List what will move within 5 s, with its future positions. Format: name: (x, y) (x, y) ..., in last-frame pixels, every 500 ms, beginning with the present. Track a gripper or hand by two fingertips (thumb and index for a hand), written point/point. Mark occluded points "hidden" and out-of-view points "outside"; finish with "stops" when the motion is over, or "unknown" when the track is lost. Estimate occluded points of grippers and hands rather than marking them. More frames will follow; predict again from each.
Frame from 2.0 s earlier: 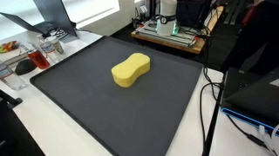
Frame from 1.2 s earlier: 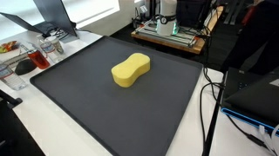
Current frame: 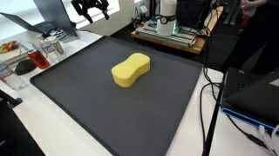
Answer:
operator's hand: (247, 3)/(243, 9) (264, 14)/(256, 28) outside outside outside outside outside outside outside outside outside
gripper: (92, 22)/(107, 19) (83, 33)/(101, 31) (85, 45)/(106, 41) (94, 57)/(116, 53) (110, 67)/(132, 60) (122, 66)/(145, 62) (132, 54)/(155, 58) (141, 38)/(161, 44) (142, 24)/(160, 28) (134, 16)/(152, 16) (121, 16)/(138, 13)

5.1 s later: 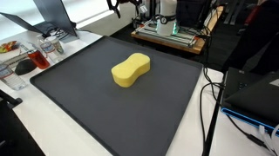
yellow sponge: (131, 70) (131, 70) (131, 70) (131, 70) (131, 70) (131, 70) (131, 70) (133, 67) (134, 54) (133, 35) (132, 17)
operator's hand: outside (260, 1)/(255, 5) (259, 1)/(254, 5) (258, 0)/(253, 4) (260, 1)/(254, 7) (267, 2)/(261, 10) (270, 1)/(266, 6) outside outside outside outside
gripper: (120, 17)/(137, 14) (112, 29)/(128, 25) (106, 38)/(122, 35) (104, 47)/(120, 45) (105, 63)/(120, 60) (107, 70)/(120, 68) (115, 75)/(124, 73) (120, 73)/(123, 73) (118, 59)/(118, 59) (108, 33)/(108, 33) (97, 5)/(97, 5)

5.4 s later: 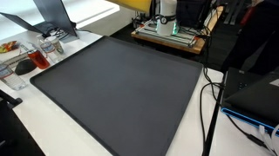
yellow sponge: (131, 2) (122, 6) (116, 9) (117, 24) (116, 74) (117, 82) stops
gripper: outside outside outside outside outside outside outside/(117, 13) (104, 11)/(124, 24) (110, 21)/(131, 28) (117, 36)/(137, 38) (123, 53)/(143, 52)

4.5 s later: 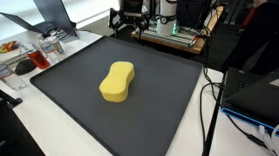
operator's hand: outside outside outside outside outside outside outside (267, 9)/(255, 23) (261, 6)/(252, 19) outside outside
gripper: (117, 38)/(137, 39) (123, 54)/(143, 53) (135, 67)/(158, 68) (129, 72)/(155, 80) (115, 64)/(138, 80) (108, 62)/(128, 81) (94, 60)/(112, 76) (71, 54)/(92, 61) (67, 57)/(88, 57) (68, 65)/(87, 60) (68, 73)/(85, 69)

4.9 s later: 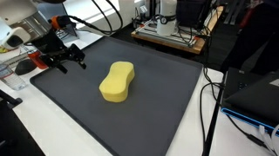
gripper: (67, 71)/(85, 68) (72, 72)/(87, 69) (70, 63)/(85, 60) (79, 53)/(92, 50) (88, 44)/(100, 43) (105, 43)/(114, 42) (118, 44)/(128, 43) (119, 47)/(128, 45) (117, 55)/(124, 54) (117, 64)/(123, 63) (120, 72)/(125, 70)

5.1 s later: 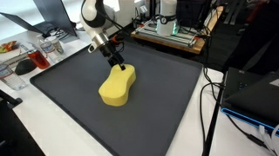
yellow sponge: (117, 85) (120, 89) (120, 80) (122, 58) (110, 27) (107, 18) (111, 23) (116, 28) (118, 34) (120, 40) (122, 46)
gripper: (120, 73)/(125, 71) (123, 74)/(125, 72) (123, 63)/(124, 62) (125, 41)/(126, 41) (122, 12)/(123, 12) outside outside outside outside outside/(133, 3) (117, 0)/(132, 14)

